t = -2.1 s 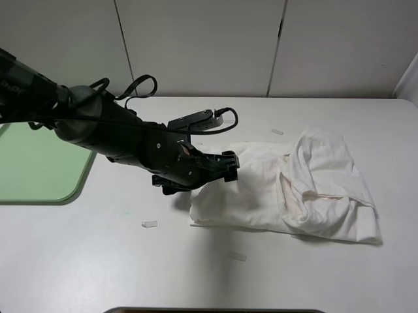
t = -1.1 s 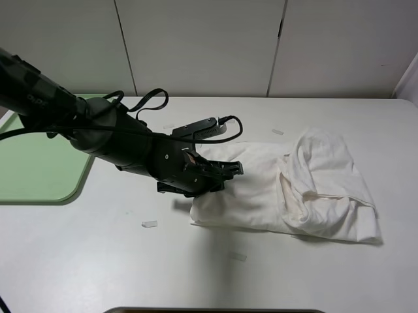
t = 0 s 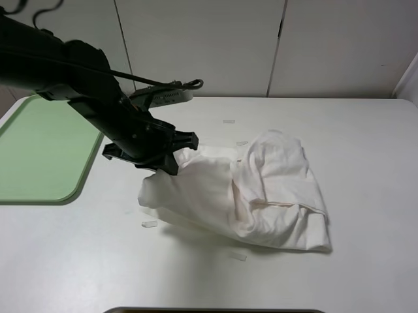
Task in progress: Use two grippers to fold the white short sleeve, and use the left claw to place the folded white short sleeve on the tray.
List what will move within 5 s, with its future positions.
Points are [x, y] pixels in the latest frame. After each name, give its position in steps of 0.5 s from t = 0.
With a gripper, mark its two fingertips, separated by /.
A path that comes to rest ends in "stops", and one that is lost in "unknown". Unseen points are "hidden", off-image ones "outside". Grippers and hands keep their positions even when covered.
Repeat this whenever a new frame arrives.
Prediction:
white short-sleeve shirt: [243, 194] [165, 203] [142, 211] [164, 217] [187, 222] stops
black robot gripper: [170, 173]/[176, 174] [105, 163]/[111, 164] [102, 169]/[109, 170] [148, 188]/[155, 190] [189, 202]/[197, 204] [181, 183]/[233, 202] [169, 176]/[222, 196] [166, 190]/[209, 208] [175, 199]/[213, 217] [159, 158]/[209, 175] [133, 186]/[182, 198]

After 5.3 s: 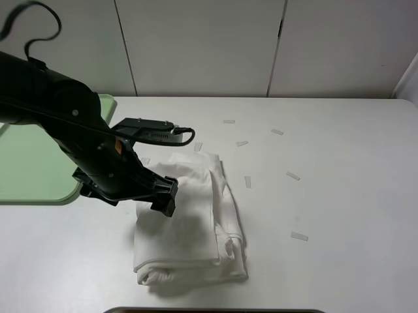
white short-sleeve shirt: [187, 223] [189, 221] [187, 214] [168, 200] [110, 178] [49, 163] [35, 149] [37, 143] stops
black robot gripper: [116, 204]/[165, 213] [131, 216]/[178, 225] [144, 210]/[172, 216] [140, 194]/[148, 197] [84, 169]/[92, 172] [23, 157]/[30, 159] [8, 141]/[16, 143] [8, 132]/[28, 136] [1, 127]/[35, 132] outside outside

